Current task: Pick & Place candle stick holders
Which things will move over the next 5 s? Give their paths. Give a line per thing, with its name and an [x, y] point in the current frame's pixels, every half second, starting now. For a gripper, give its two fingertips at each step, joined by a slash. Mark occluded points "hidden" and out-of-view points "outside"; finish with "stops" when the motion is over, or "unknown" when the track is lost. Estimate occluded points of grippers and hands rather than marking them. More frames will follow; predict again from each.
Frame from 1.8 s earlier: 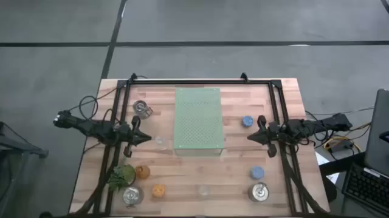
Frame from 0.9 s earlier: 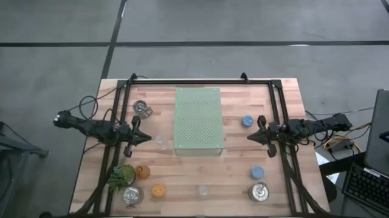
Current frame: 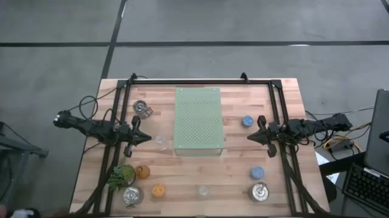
robot's right gripper: [247, 138]/[247, 138] [251, 134]/[251, 134] [245, 131]/[245, 131] [244, 127]/[244, 127] [243, 123]/[249, 119] [242, 121]/[253, 114] [241, 124]/[252, 117] [241, 127]/[251, 119] stops

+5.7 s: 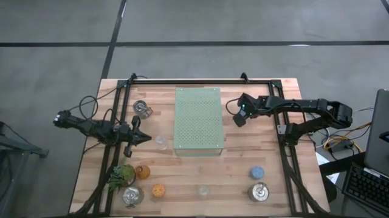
blue patterned candle holder: [243, 112] [243, 113] [242, 115] [242, 115] [242, 115] [242, 115] [242, 115] [241, 112] [240, 110] [239, 107] [235, 94]
robot's right gripper: [237, 117]/[247, 110] [235, 118]/[245, 110] [235, 120]/[246, 113] [235, 120]/[245, 113] [236, 121]/[245, 114] [236, 120]/[244, 115] [237, 120]/[244, 115] [237, 120]/[244, 115] [236, 118]/[243, 112] [234, 112]/[241, 106] [230, 99]/[238, 92]

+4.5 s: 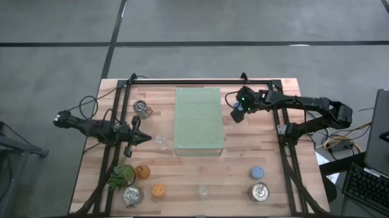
blue patterned candle holder: [239, 107] [235, 94] [228, 92] [219, 94] [214, 95] stops
robot's right gripper: [234, 112]/[241, 106] [230, 99]/[238, 92] [218, 97]/[226, 89] [212, 99]/[218, 91] [211, 100]/[218, 92] [210, 101]/[217, 91] [209, 102]/[217, 91] [221, 107]/[228, 95] [231, 130]/[237, 117] [247, 159]/[254, 147] [251, 171]/[260, 161]

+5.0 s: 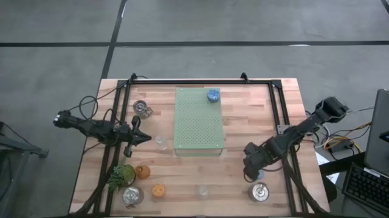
robot's right gripper: [251, 171]/[260, 161] [253, 178]/[261, 167] [252, 180]/[260, 168] [252, 179]/[259, 167] [252, 172]/[258, 163] [254, 170]/[259, 161] [254, 172]/[262, 162] [258, 178]/[268, 167] [259, 177]/[269, 167] [261, 175]/[268, 167] [259, 171]/[266, 163]

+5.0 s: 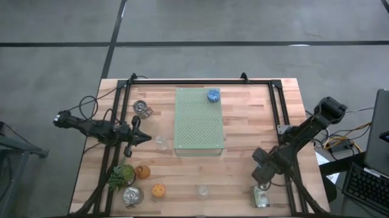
light blue candle holder: [260, 167] [254, 155] [243, 140] [232, 124] [219, 115] [215, 113] [214, 113] [214, 113] [214, 113] hidden [214, 113]
robot's right gripper: [259, 171]/[266, 163] [251, 162]/[257, 154] [242, 146]/[248, 139] [227, 129]/[233, 121] [215, 119]/[221, 111] [210, 119]/[216, 110] [210, 120]/[216, 109] [210, 119]/[216, 107] [212, 118]/[218, 105] [221, 137]/[224, 123] [241, 174]/[248, 160]

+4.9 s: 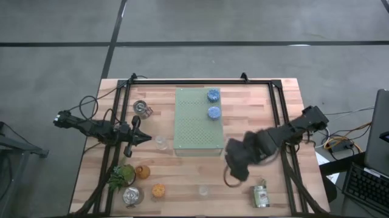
shiny metal can: [261, 195] hidden [261, 195] [261, 195] [259, 193] [256, 189] [251, 182] [246, 172] [243, 160] [242, 152] [242, 153]
robot's right gripper: [237, 166]/[242, 153] [259, 195]/[271, 184] [257, 199]/[268, 190] [254, 200]/[265, 193] [251, 199]/[263, 191] [247, 193]/[258, 185] [245, 186]/[255, 178] [237, 176]/[246, 168] [235, 162]/[244, 153] [233, 152]/[242, 142] [232, 153]/[241, 143]

